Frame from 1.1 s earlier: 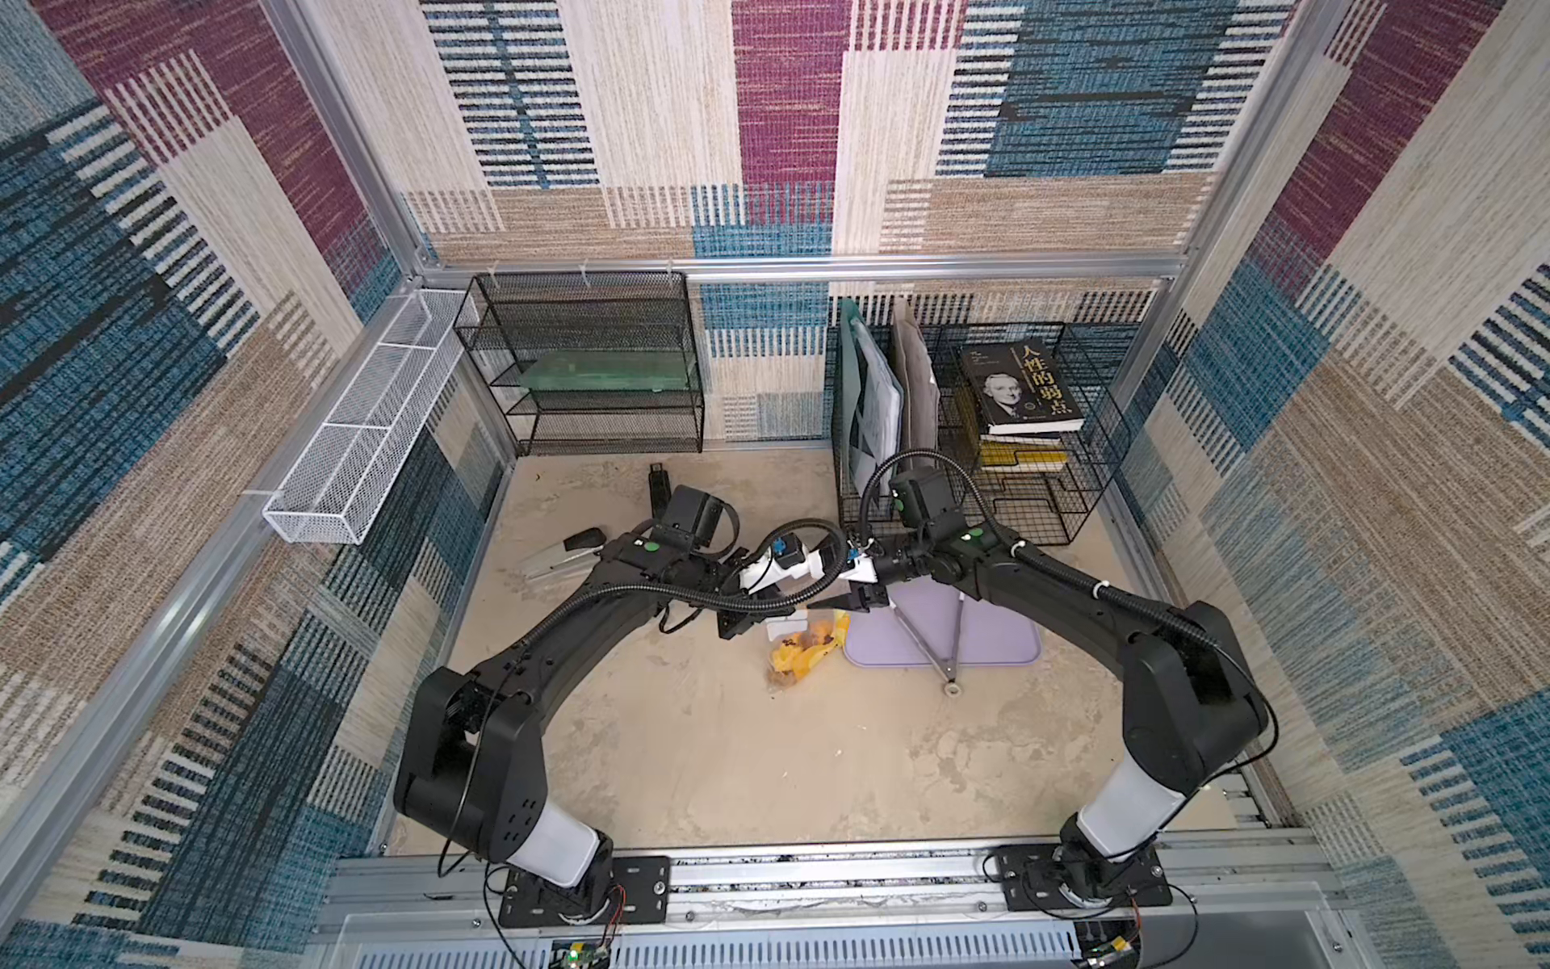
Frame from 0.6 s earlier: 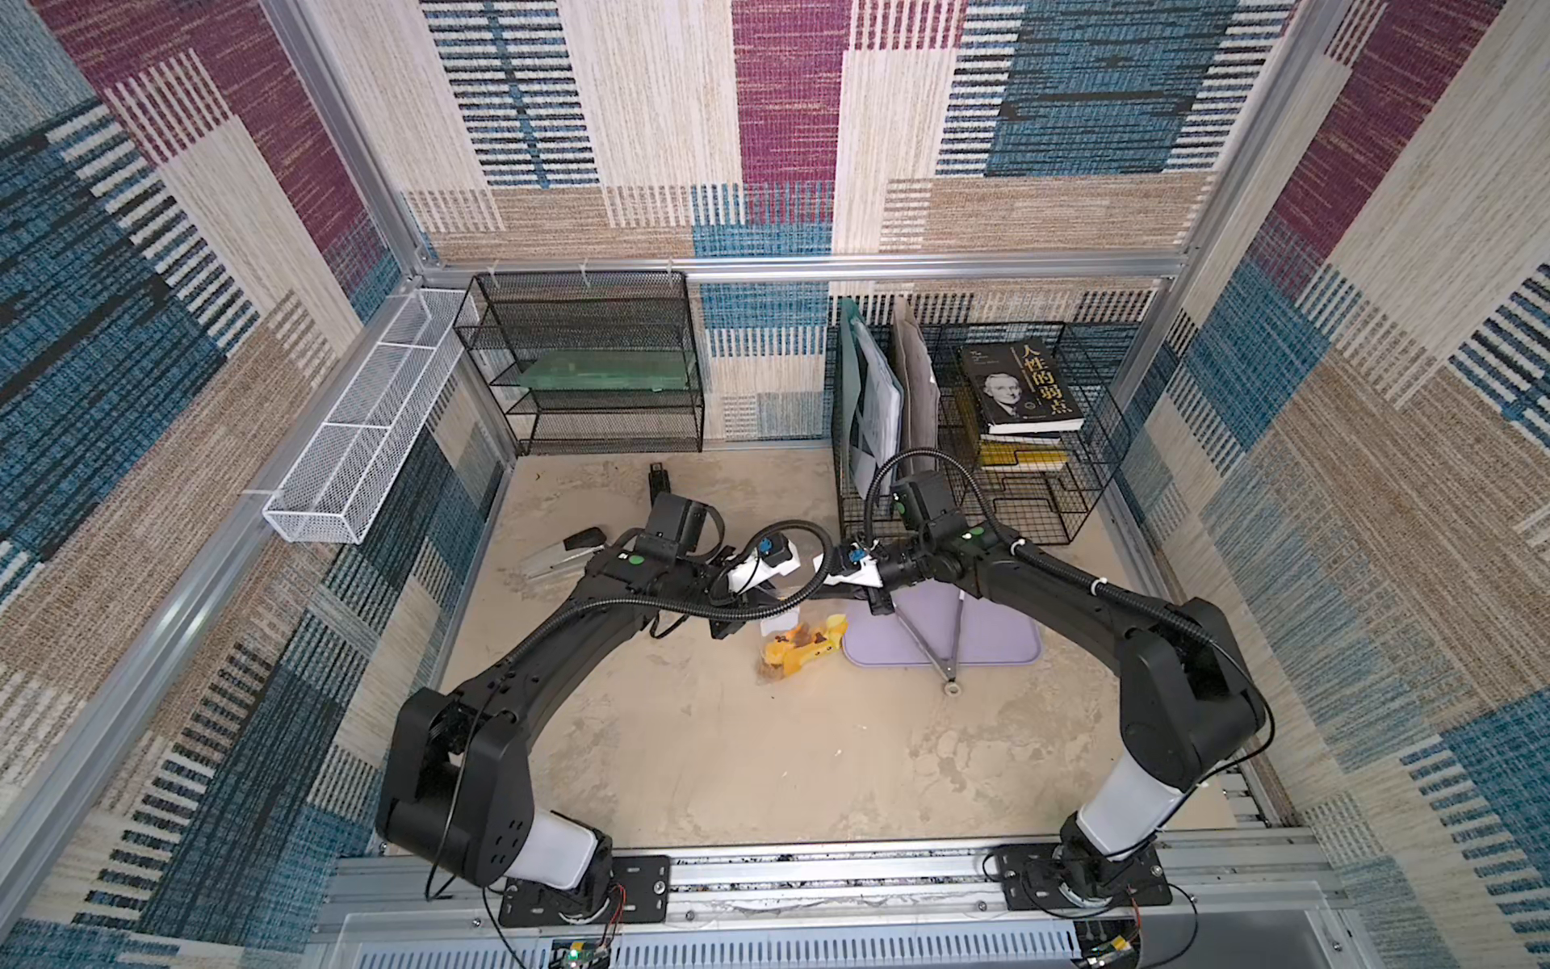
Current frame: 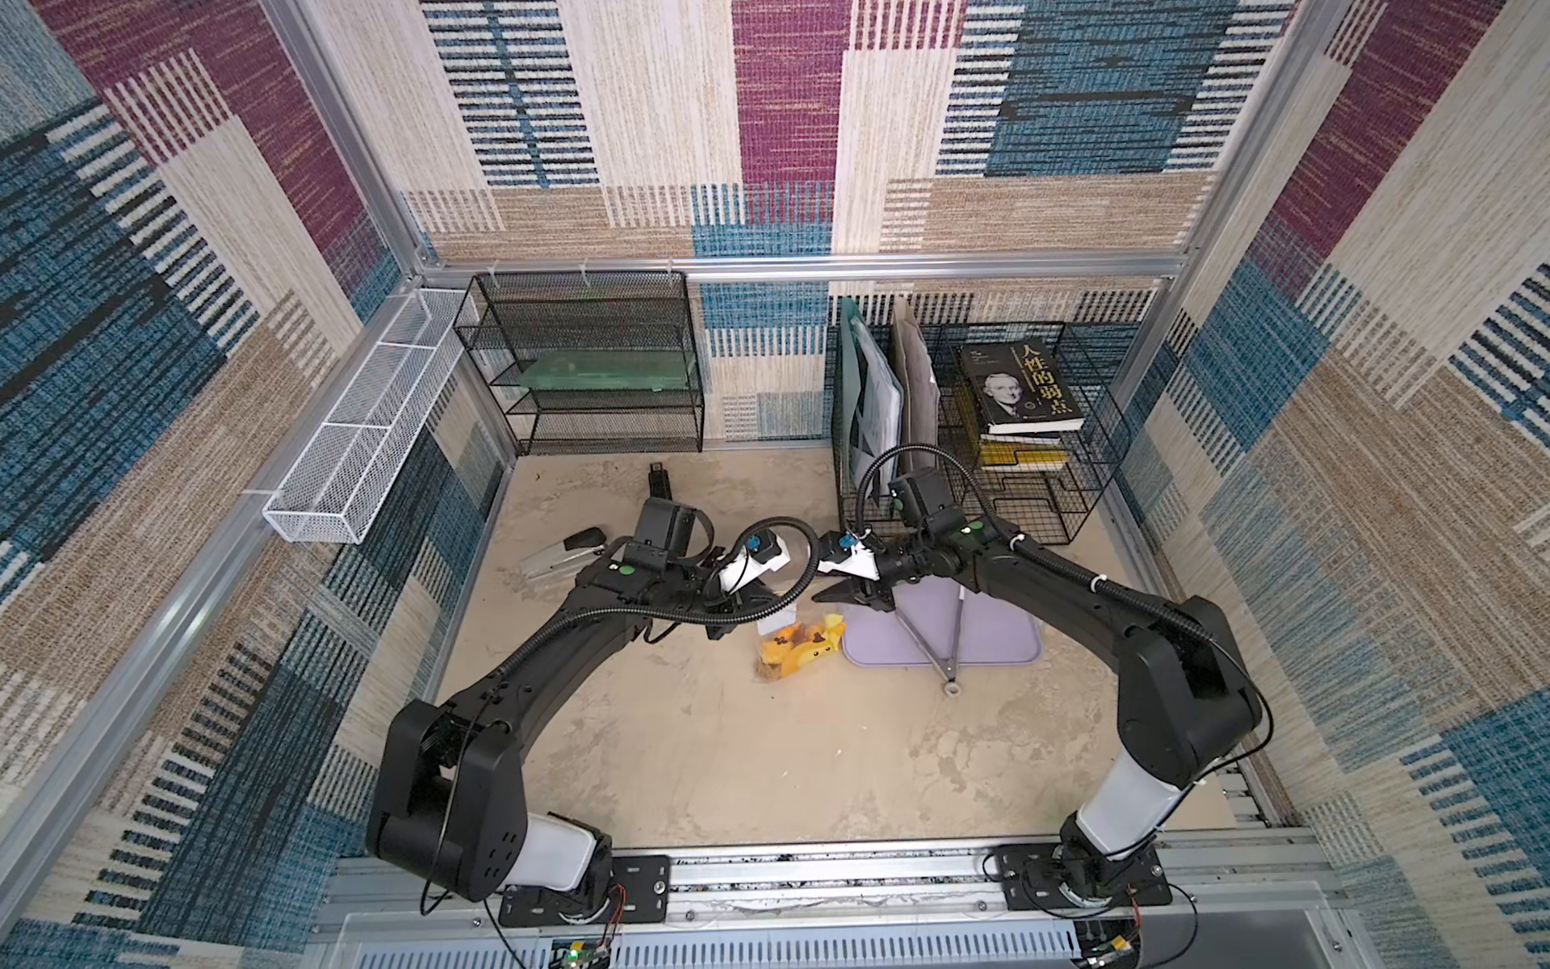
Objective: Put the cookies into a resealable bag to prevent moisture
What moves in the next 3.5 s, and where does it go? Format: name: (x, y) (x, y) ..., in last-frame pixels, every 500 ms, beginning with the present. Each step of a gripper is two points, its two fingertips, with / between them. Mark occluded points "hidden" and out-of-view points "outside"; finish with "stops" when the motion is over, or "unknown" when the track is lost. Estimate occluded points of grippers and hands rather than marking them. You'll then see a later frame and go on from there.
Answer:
robot's left gripper: (776, 599)/(776, 600) (772, 595)/(773, 596) (772, 594)/(772, 594) (773, 594)/(773, 595) (768, 594)/(768, 594) (740, 548)/(770, 604) (603, 564)/(667, 576) (579, 593)/(640, 591)
robot's right gripper: (814, 597)/(812, 580) (833, 593)/(832, 579) (830, 616)/(828, 570) (777, 586)/(777, 586) (824, 591)/(824, 569) (855, 584)/(871, 527) (990, 553)/(1048, 549) (1017, 566)/(1075, 578)

